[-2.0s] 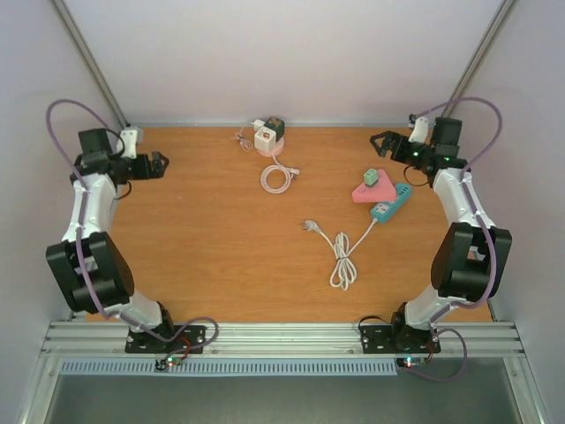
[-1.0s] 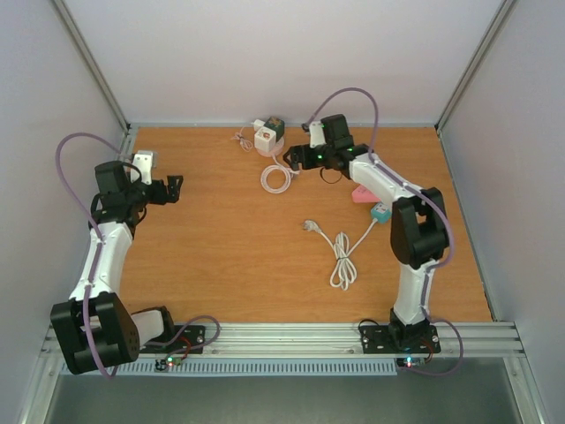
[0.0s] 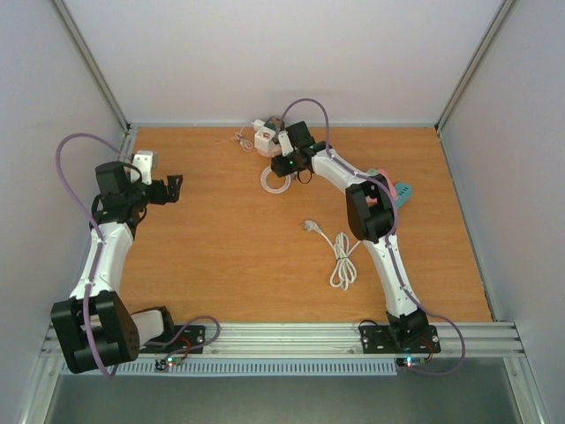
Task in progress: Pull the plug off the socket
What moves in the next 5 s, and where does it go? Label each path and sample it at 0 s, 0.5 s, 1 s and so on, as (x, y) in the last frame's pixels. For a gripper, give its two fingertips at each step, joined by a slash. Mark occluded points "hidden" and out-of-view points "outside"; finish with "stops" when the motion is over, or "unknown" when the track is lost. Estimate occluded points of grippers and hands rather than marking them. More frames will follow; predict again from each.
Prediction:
round pink socket with cord: (269, 146) (269, 146) (268, 152) (267, 172) (267, 198) (266, 220) (267, 234) stops
white cube adapter: (265, 140) (264, 140) (263, 146) (261, 166) (261, 192) (261, 214) (258, 227) stops
dark green cube adapter: (275, 128) (275, 129) (275, 135) (275, 156) (275, 181) (275, 203) (275, 217) stops
small white charger with cable: (259, 125) (259, 125) (261, 129) (260, 149) (260, 174) (263, 193) (264, 206) stops
robot's left gripper: (152, 173)/(183, 177) (150, 173)/(181, 176) (148, 173)/(180, 175) (145, 174)/(177, 174) (155, 175)/(185, 178) (171, 180)/(199, 190) (192, 187)/(216, 206) (213, 199)/(232, 220) (239, 208)/(254, 231) (251, 216)/(264, 239) (254, 219)/(263, 234)
robot's right gripper: (272, 168)/(281, 158) (274, 168)/(279, 162) (269, 180)/(272, 175) (267, 204)/(270, 198) (272, 228)/(275, 222) (268, 255)/(271, 248) (255, 277)/(258, 262) (271, 242)/(276, 217) (296, 221)/(306, 194) stops

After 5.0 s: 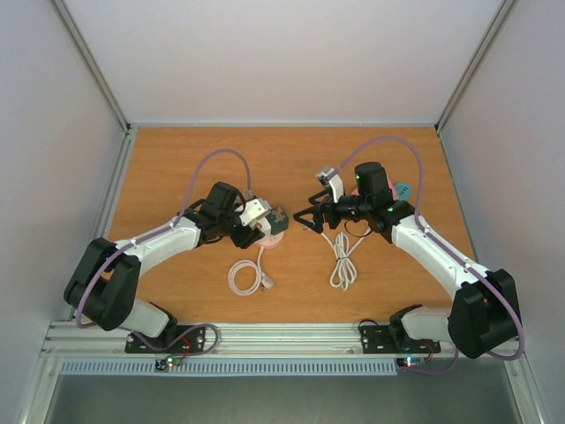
round pink socket with cord: (268, 236) (271, 243) (270, 261) (272, 263) (273, 264) (274, 264) (273, 264) (272, 264) stops
white cube adapter: (260, 229) (260, 235) (260, 253) (260, 255) (261, 255) (261, 255) (260, 254) (257, 251) (240, 218) (206, 177) (187, 166)
dark green cube adapter: (276, 220) (280, 229) (281, 252) stops
small white charger with cable: (265, 207) (270, 214) (277, 234) stops
robot's left gripper: (253, 218)/(263, 235) (256, 223)/(263, 240) (259, 242)/(260, 261) (261, 245)/(259, 265) (262, 246)/(261, 265) (263, 246)/(261, 266) (262, 245)/(260, 265) (260, 243)/(259, 263) (243, 214)/(246, 233) (199, 172)/(209, 180) (172, 163)/(182, 161)
robot's right gripper: (296, 220)/(306, 193) (297, 226)/(305, 197) (299, 248)/(299, 216) (287, 261)/(285, 229) (283, 264)/(279, 233) (285, 266)/(281, 242) (283, 264)/(280, 243) stops

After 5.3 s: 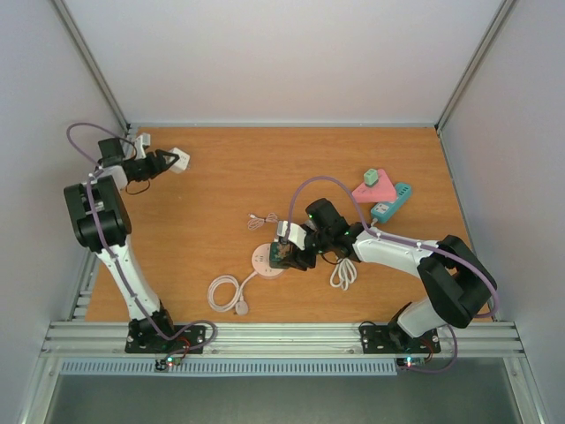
white cube adapter: (177, 161) (177, 161) (173, 161) (168, 162) stops
robot's left gripper: (170, 161)/(179, 156) (169, 163)/(177, 156) (158, 169)/(172, 159) (143, 155)/(166, 152) (173, 166)/(195, 175) (204, 197)/(221, 215) (216, 242)/(225, 268) (222, 252)/(227, 273) (218, 261)/(221, 277) (220, 262)/(223, 275) (227, 267)/(229, 281)
robot's right gripper: (281, 261)/(279, 241) (281, 261)/(278, 240) (281, 261)/(278, 240) (280, 260)/(278, 240) (277, 258)/(276, 233) (280, 261)/(279, 234) (283, 247)/(284, 220) (290, 232)/(294, 209) (291, 236)/(293, 220) (291, 245)/(292, 229) (298, 244)/(302, 222)

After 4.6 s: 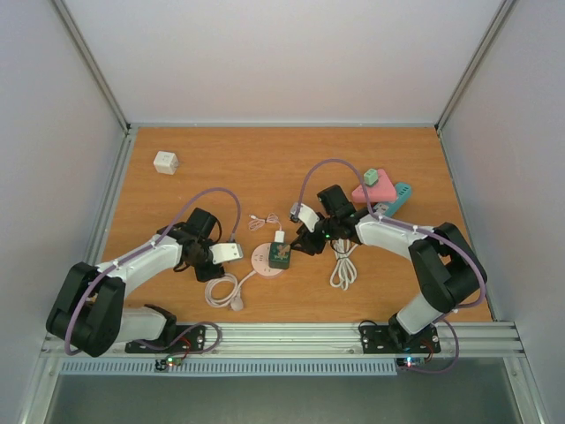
dark green cube adapter: (280, 255) (280, 255) (281, 256) (282, 256) (282, 256) (282, 256) (280, 253) (273, 251) (267, 251) (266, 248) (266, 246)
small white charger with cable: (280, 237) (279, 237) (278, 237) (278, 237) (278, 237) (277, 237) (273, 235) (262, 236) (251, 244) stops
robot's left gripper: (221, 262)/(223, 276) (232, 271)/(233, 285) (240, 257)/(244, 287) (230, 237)/(243, 266) (218, 222)/(238, 249) (214, 218)/(236, 243) (211, 217)/(234, 240) (207, 212)/(222, 235) (221, 220)/(223, 248) (223, 223)/(225, 250) (233, 226)/(234, 250)
robot's right gripper: (292, 246)/(293, 229) (300, 245)/(307, 219) (285, 251)/(301, 227) (275, 245)/(297, 225) (268, 257)/(293, 239) (269, 261)/(290, 245) (271, 259)/(286, 242) (268, 258)/(274, 236) (269, 259)/(266, 237) (271, 253)/(263, 232) (277, 258)/(266, 233)

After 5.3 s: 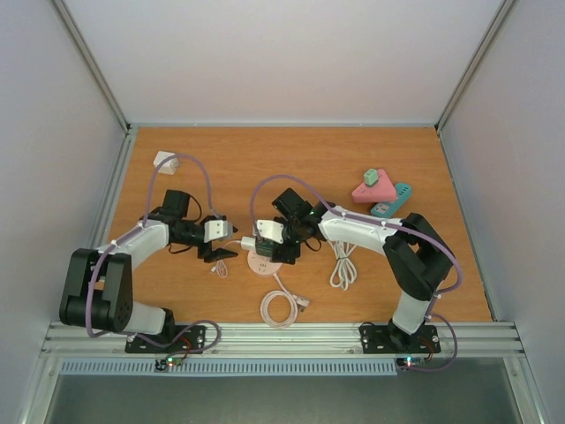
small white charger with cable: (248, 243) (248, 244) (246, 245) (245, 244) (242, 241) (241, 238) (233, 234) (207, 222) (177, 196) (181, 180) (194, 166)
robot's left gripper: (238, 231)/(238, 254) (244, 233)/(243, 253) (247, 240)/(247, 251) (245, 240)/(245, 249) (241, 238)/(241, 247) (239, 234)/(239, 243) (237, 232)/(237, 241) (205, 221)/(207, 229) (173, 196)/(178, 202) (176, 178)/(182, 183) (192, 161)/(198, 165)
robot's right gripper: (274, 259)/(266, 234) (266, 256)/(264, 234) (264, 255)/(262, 236) (265, 254)/(263, 234) (262, 251)/(260, 232) (262, 248)/(260, 229) (261, 246)/(259, 227) (266, 248)/(264, 228) stops

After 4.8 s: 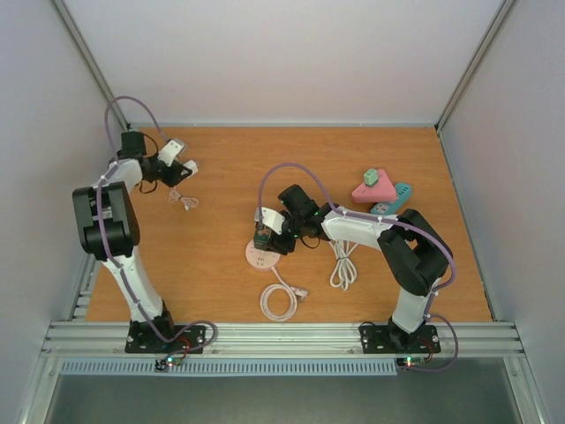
small white charger with cable: (190, 168) (199, 164) stops
robot's left gripper: (186, 168)/(192, 172) (197, 157)/(203, 160) (196, 160)/(207, 164) (189, 153)/(209, 163) (186, 148)/(206, 164) (181, 140)/(202, 163) (199, 163)/(213, 193) (240, 194)/(245, 225) (262, 211)/(261, 242) (269, 220)/(266, 244) (268, 218)/(270, 237)
robot's right gripper: (266, 247)/(264, 228) (266, 247)/(264, 228) (266, 247)/(264, 228) (267, 250)/(266, 227) (267, 244)/(269, 212) (271, 212)/(282, 178) (271, 211)/(283, 182) (283, 240)/(289, 221) (284, 256)/(285, 250) (281, 258)/(282, 256) (279, 253)/(279, 253)

